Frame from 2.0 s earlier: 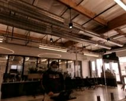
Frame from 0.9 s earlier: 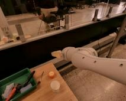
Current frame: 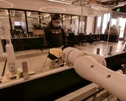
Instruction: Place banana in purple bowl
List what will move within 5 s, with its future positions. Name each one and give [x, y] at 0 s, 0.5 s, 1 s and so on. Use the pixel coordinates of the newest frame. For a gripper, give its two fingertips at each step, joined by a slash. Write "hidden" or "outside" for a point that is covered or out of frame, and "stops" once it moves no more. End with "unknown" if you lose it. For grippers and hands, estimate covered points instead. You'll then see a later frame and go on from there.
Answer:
robot's right gripper: [53, 50]/[70, 46] [54, 48]/[71, 47] [54, 47]/[72, 48] [55, 44]/[74, 50] [58, 42]/[75, 54] [64, 41]/[75, 59] [68, 42]/[69, 63] [64, 42]/[65, 63] stops

